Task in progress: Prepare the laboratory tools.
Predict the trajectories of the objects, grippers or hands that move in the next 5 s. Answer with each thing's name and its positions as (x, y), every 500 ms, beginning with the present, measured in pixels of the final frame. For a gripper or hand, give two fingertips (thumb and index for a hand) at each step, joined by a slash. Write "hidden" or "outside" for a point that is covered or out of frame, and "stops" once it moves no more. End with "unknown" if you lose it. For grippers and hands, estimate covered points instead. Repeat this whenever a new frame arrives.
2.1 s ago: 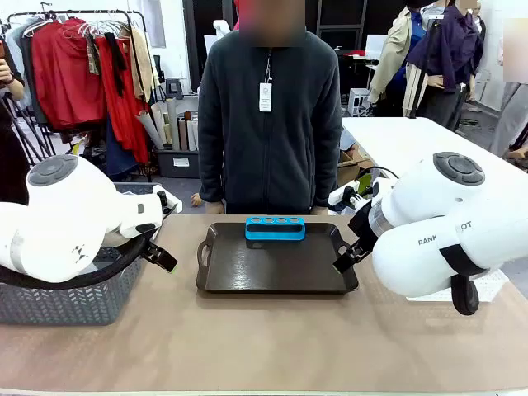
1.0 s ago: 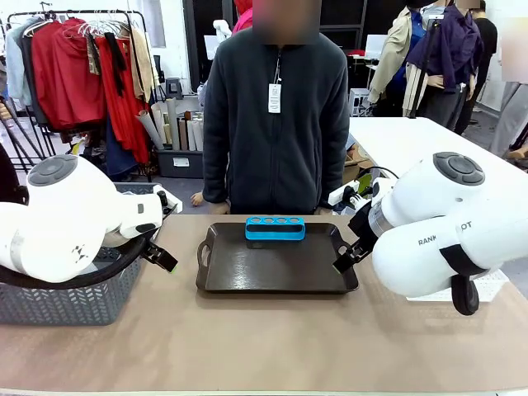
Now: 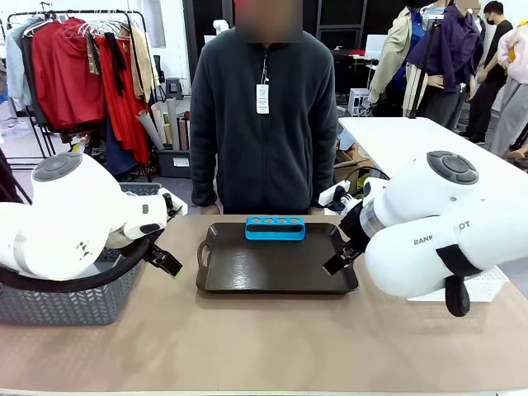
hand on the right: (310, 224)/(315, 233) (307, 224)/(312, 233) (308, 224)/(313, 233) (313, 224)/(318, 233) (317, 224)/(322, 234) (318, 224)/(323, 234) (320, 225)/(325, 235) (321, 226)/(326, 236) (327, 224)/(333, 234) (346, 215)/(354, 222) (379, 204)/(388, 207)
robot's left gripper: (175, 275)/(150, 258) (182, 266)/(159, 250) (174, 231)/(154, 214) (167, 210)/(148, 193) (168, 210)/(149, 194) (168, 188)/(149, 174) (160, 152)/(145, 140) (147, 133)/(131, 123) stops
robot's right gripper: (345, 244)/(320, 263) (342, 238)/(319, 257) (366, 209)/(345, 225) (380, 180)/(360, 193) (381, 180)/(360, 193) (380, 160)/(361, 174) (401, 113)/(384, 123) (418, 96)/(403, 104) (425, 99)/(410, 105) stops

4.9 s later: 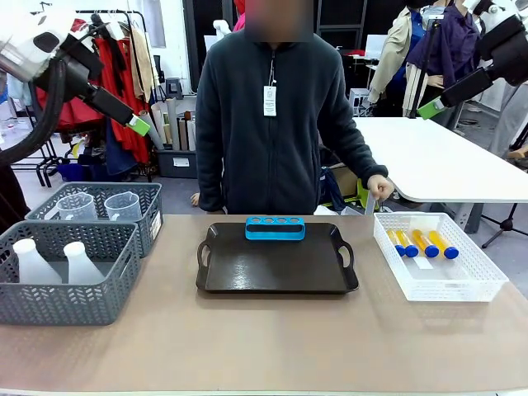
yellow test tube with blue cap: (395, 243) (395, 243) (398, 239) (367, 189) (327, 128) (294, 64) (277, 16) (274, 14) (280, 53) (287, 107) (294, 184)
hand on the right: (375, 197)/(383, 200) (396, 233)/(408, 237) (393, 238)/(408, 245) (364, 187)/(373, 186) (328, 122)/(330, 111) (299, 54)/(293, 39) (288, 3)/(281, 0) (285, 7)/(278, 5) (285, 43)/(280, 31) (289, 97)/(285, 80) (298, 177)/(295, 164)
robot's left gripper: (145, 132)/(129, 122) (145, 132)/(129, 122) (128, 149)/(111, 134) (76, 149)/(57, 127) (48, 152)/(28, 128) (41, 158)/(23, 134) outside (10, 218)/outside (14, 217)/outside (27, 233)/outside (37, 246)/outside

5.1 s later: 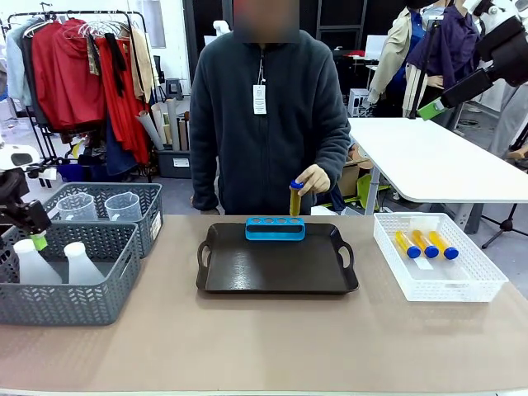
yellow test tube with blue cap: (295, 199) (295, 219) stops
yellow test tube with blue cap: (408, 244) (408, 244) (408, 244) (408, 244) (406, 244) (404, 239) (401, 226) (392, 201) (361, 154) (329, 102) (304, 53)
white plastic conical flask: (36, 268) (36, 268) (36, 268) (40, 269) (45, 264) (45, 264) (45, 264) (45, 264) (44, 264) (36, 250) (24, 227)
hand on the right: (300, 193)/(297, 181) (301, 214)/(295, 203) (304, 193)/(320, 201) (326, 187)/(337, 194) (388, 225)/(404, 232) (398, 243)/(416, 247) (397, 229)/(412, 230) (387, 198)/(403, 198) (362, 151)/(369, 141) (335, 98)/(334, 82) (311, 44)/(307, 31)
robot's left gripper: (39, 248)/(0, 247) (48, 254)/(9, 253) (41, 256)/(6, 256) (34, 259)/(18, 259) (26, 257)/(26, 257) (28, 253)/(21, 253) (41, 244)/(14, 244) (53, 244)/(16, 241) (51, 246)/(21, 245) (45, 248)/(29, 247) (34, 231)/(17, 230)

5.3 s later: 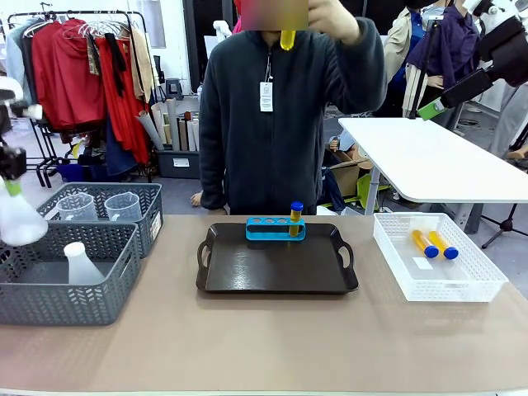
yellow test tube with blue cap: (289, 23) (285, 17) (281, 10) (277, 4) (280, 47) (280, 124) (282, 190) (283, 208) (282, 219) stops
white plastic conical flask: (16, 213) (12, 187) (8, 162) (4, 136) (14, 110) (70, 85) (153, 89) (195, 121) (209, 141) (219, 147) (264, 182)
hand on the left: (225, 226)/(219, 236) (226, 226)/(220, 236) (226, 227)/(221, 236) (227, 227)/(221, 237) (227, 226)/(222, 236) (227, 225)/(221, 235) (226, 224)/(220, 233) (225, 224)/(219, 233) (219, 224)/(214, 234) (212, 227)/(206, 237) (211, 228)/(205, 238)
hand on the right: (297, 12)/(291, 0) (295, 8)/(288, 0) (293, 4)/(286, 0) (290, 0)/(283, 0) (291, 43)/(276, 35) (286, 116)/(275, 107) (281, 184)/(280, 175) (281, 204)/(280, 197) (284, 208)/(282, 204) (295, 192)/(302, 200) (309, 216)/(315, 225)
robot's left gripper: (16, 199)/outside (4, 138)/outside outside outside outside (44, 52)/(33, 45) (146, 63)/(142, 55) (191, 104)/(190, 95) (201, 124)/(200, 114) (208, 129)/(208, 119) (262, 167)/(264, 160)

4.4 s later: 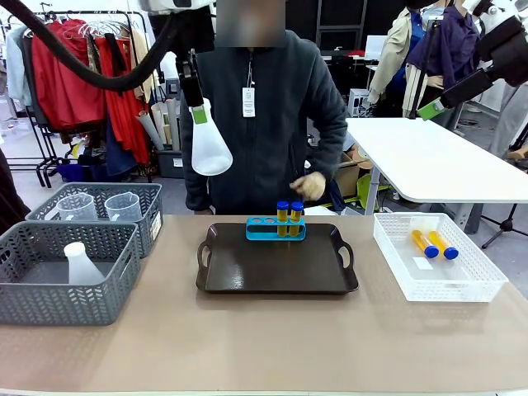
orange test tube with blue cap: (425, 243) (425, 243) (425, 243) (425, 243) (425, 243) (420, 243) (419, 233) (416, 215) (373, 132) (334, 56) (303, 10)
white plastic conical flask: (210, 139) (258, 177) (285, 200) (297, 220) (301, 224) (304, 224) (305, 237) (304, 247) stops
hand on the left: (212, 227)/(206, 237) (210, 229)/(204, 238) (217, 225)/(211, 235) (232, 224)/(226, 233) (236, 222)/(230, 232) (240, 220)/(234, 230) (243, 222)/(237, 232) (243, 222)/(237, 232) (240, 223)/(234, 233) (235, 222)/(229, 232) (231, 222)/(225, 232)
hand on the right: (291, 186)/(299, 193) (309, 217)/(314, 226) (309, 213)/(319, 219) (348, 177)/(354, 186) (412, 231)/(433, 235) (413, 247)/(433, 250) (412, 235)/(431, 239) (413, 206)/(427, 214) (373, 127)/(380, 117) (332, 47)/(333, 32) (313, 8)/(308, 3)
robot's left gripper: (203, 123)/(202, 114) (253, 160)/(255, 152) (285, 185)/(288, 178) (298, 207)/(300, 199) (303, 211)/(306, 203) (305, 213)/(307, 204) (307, 227)/(309, 218) (306, 237)/(309, 229) (305, 235)/(310, 222) (305, 225)/(311, 208) (305, 205)/(309, 187)

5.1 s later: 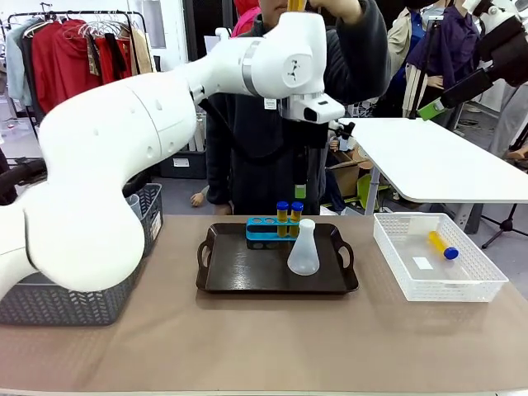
orange test tube with blue cap: (297, 2) hidden (285, 6) (282, 4) (278, 44) (273, 83) (271, 129) (270, 179) (270, 219) stops
hand on the left: (230, 222)/(224, 232) (229, 223)/(224, 233) (229, 223)/(224, 233) (230, 224)/(224, 233) (231, 224)/(225, 233) (231, 224)/(225, 233) (230, 223)/(224, 233) (228, 222)/(222, 232) (224, 222)/(219, 232) (213, 226)/(207, 236) (210, 228)/(205, 238)
hand on the right: (310, 2)/(304, 0) (305, 0)/(299, 0) (301, 0)/(293, 0) (297, 0)/(289, 0) (285, 35)/(280, 30) (274, 69)/(271, 60) (269, 116)/(266, 106) (269, 171)/(265, 161) (270, 211)/(263, 203) (286, 175)/(294, 184) (292, 185)/(296, 192)
robot's left gripper: (302, 200)/(305, 182) (286, 171)/(283, 155) (233, 141)/(221, 123) (160, 195)/(145, 174) (162, 195)/(146, 174) (154, 187)/(137, 168) (134, 168)/(111, 160) (134, 179)/(105, 176) (131, 190)/(101, 189) (134, 196)/(103, 196) (132, 211)/(101, 214)

